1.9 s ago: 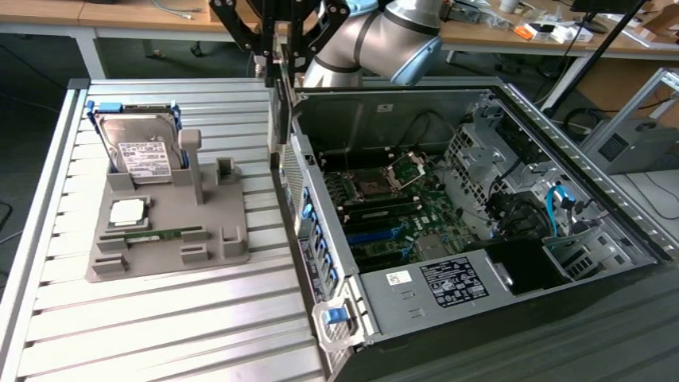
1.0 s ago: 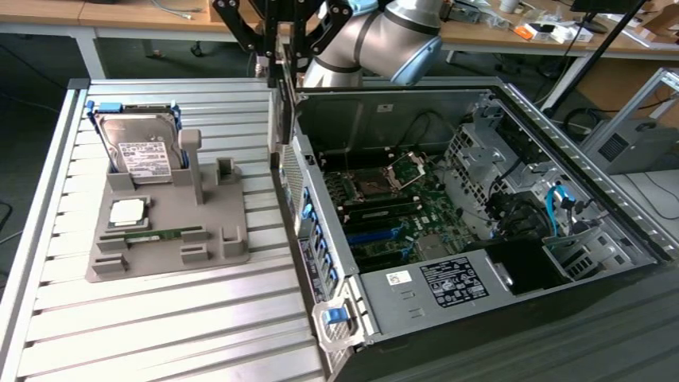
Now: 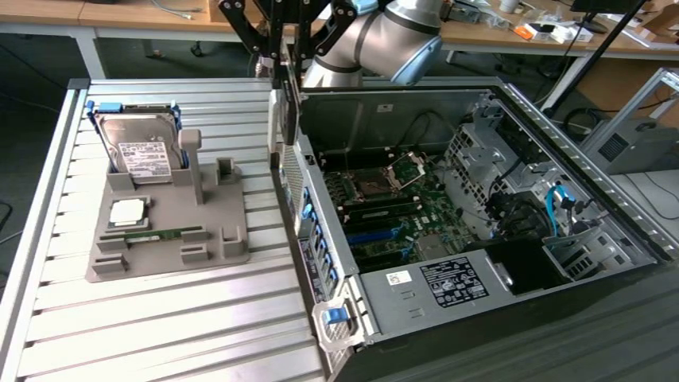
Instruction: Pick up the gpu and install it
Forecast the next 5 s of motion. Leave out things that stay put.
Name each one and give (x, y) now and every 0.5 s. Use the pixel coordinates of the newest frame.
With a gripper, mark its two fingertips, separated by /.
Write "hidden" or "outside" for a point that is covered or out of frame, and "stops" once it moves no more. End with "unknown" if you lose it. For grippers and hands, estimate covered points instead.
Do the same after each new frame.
graphics card: (290, 94) (292, 95) (293, 96) (295, 96) (296, 96) (297, 97) (298, 97) (299, 97) stops

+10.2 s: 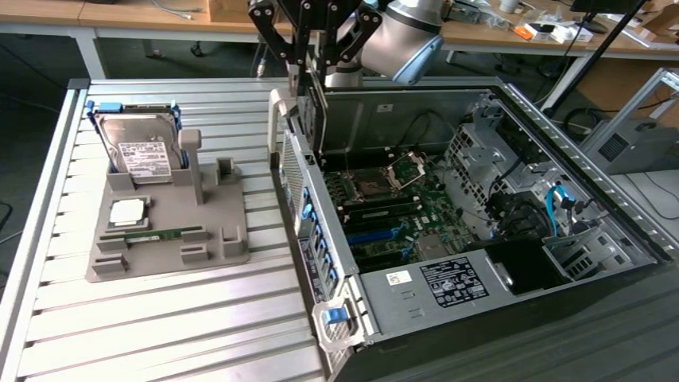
graphics card: (314, 102) (315, 102) (316, 102) (317, 102) (319, 103) (321, 103) (325, 103) (328, 104) (332, 104) (337, 104) (345, 104)
gripper: (316, 90)/(301, 90) (316, 90)/(302, 90) (317, 90)/(302, 90) (318, 91)/(303, 91) (320, 91)/(306, 91) (323, 91)/(309, 91) (326, 91)/(312, 91) (330, 92)/(316, 91) (335, 92)/(321, 92) (338, 92)/(324, 92) (348, 93)/(334, 93)

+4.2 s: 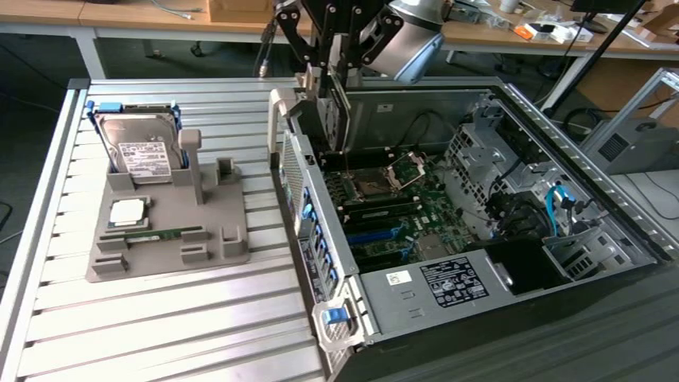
graphics card: (333, 104) (340, 104) (348, 105) (355, 105) (361, 105) (365, 105) (368, 105) (370, 105) (372, 105) stops
gripper: (336, 92)/(322, 92) (341, 93)/(327, 93) (353, 93)/(339, 93) (361, 94)/(348, 93) (364, 94)/(351, 94) (367, 94)/(353, 94) (369, 94)/(355, 94) (371, 94)/(358, 94) (373, 94)/(360, 94) stops

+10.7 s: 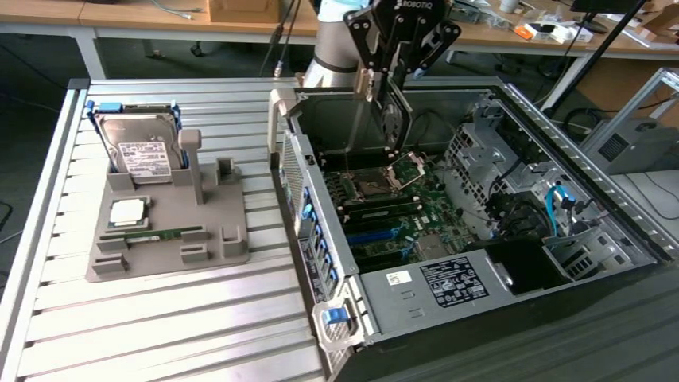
gripper: (391, 95)/(379, 95) (393, 95)/(380, 95) (394, 95)/(381, 95) (395, 95)/(382, 95) (396, 96)/(383, 95) (397, 96)/(385, 96) (397, 96)/(385, 96) (398, 96)/(386, 96) (401, 96)/(389, 96) stops

